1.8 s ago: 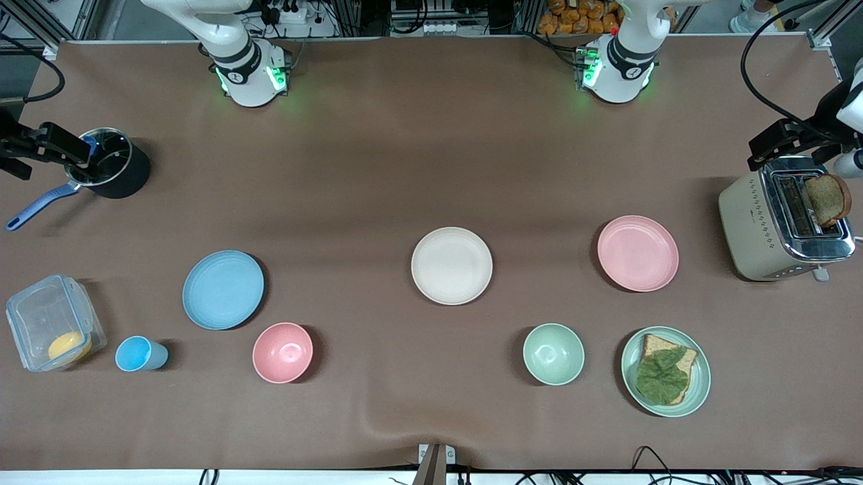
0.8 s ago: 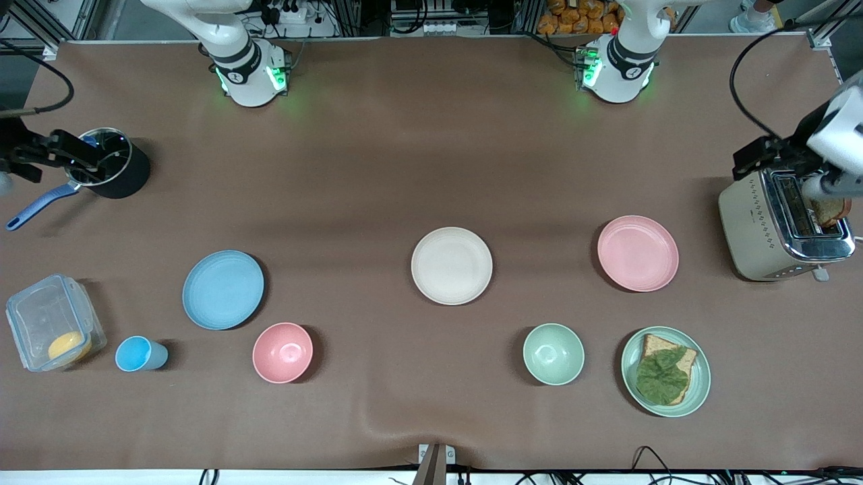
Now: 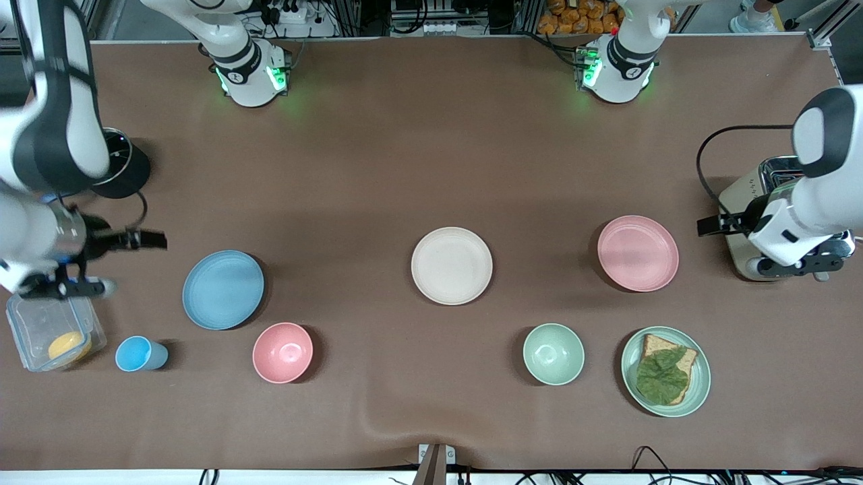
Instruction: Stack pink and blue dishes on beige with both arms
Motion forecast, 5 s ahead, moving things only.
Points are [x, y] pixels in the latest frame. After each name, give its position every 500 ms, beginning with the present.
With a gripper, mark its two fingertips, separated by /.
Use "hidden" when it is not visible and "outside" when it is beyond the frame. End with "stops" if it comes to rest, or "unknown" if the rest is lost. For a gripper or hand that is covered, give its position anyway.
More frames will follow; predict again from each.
blue plate: [222, 290] [222, 290] [223, 290] [224, 289] [228, 287] [229, 286] [232, 279] [259, 280] [280, 282] [277, 284] [290, 282]
pink plate: [638, 253] [638, 253] [638, 253] [639, 253] [641, 254] [644, 261] [616, 262] [543, 251] [477, 241] [459, 246] [453, 252]
robot's left gripper: [701, 233]/[746, 229] [680, 245]/[720, 241] [674, 253]/[710, 248] [664, 257]/[696, 252] [674, 255]/[687, 252] [677, 255]/[682, 254] [660, 260]/[662, 259] [588, 239]/[589, 239] [509, 232]/[510, 232] [494, 236]/[496, 236] [489, 242]/[491, 241]
robot's right gripper: [118, 247]/[164, 245] [155, 281]/[192, 282] [174, 274]/[207, 275] [189, 276]/[209, 277] [195, 281]/[200, 281] [191, 282]/[194, 282] [185, 276]/[187, 276] [229, 273]/[231, 273] [234, 275]/[236, 275] [235, 275]/[237, 276] [246, 275]/[248, 275]

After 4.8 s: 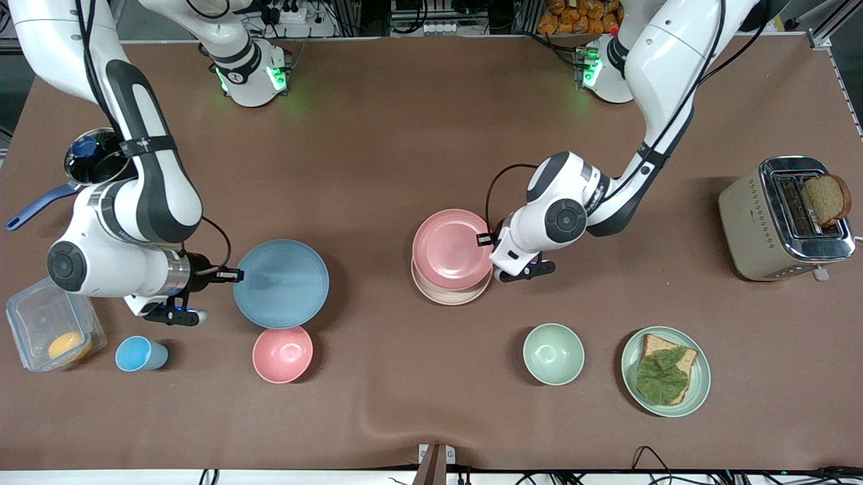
blue plate: [280, 283] [303, 281] [326, 279] [342, 277] [381, 269] [422, 265] [444, 263] [450, 263] stops
robot's left gripper: [490, 240]/[491, 239] [487, 246]/[488, 246] [490, 251]/[492, 251] [481, 259]/[496, 255] [534, 280]/[570, 268] [625, 262]/[667, 250] [713, 224]/[766, 213] [780, 203]/[841, 195] [793, 178]/[853, 173] [815, 160]/outside [795, 167]/[854, 163]
robot's right gripper: [239, 275]/[241, 275] [263, 272]/[264, 273] [291, 265]/[293, 265] [301, 263]/[303, 263] [343, 252]/[344, 253] [388, 249]/[390, 250] [412, 244]/[413, 245] [404, 243]/[420, 249] [320, 260]/[352, 269] [164, 250]/[206, 248] [93, 196]/[145, 191]

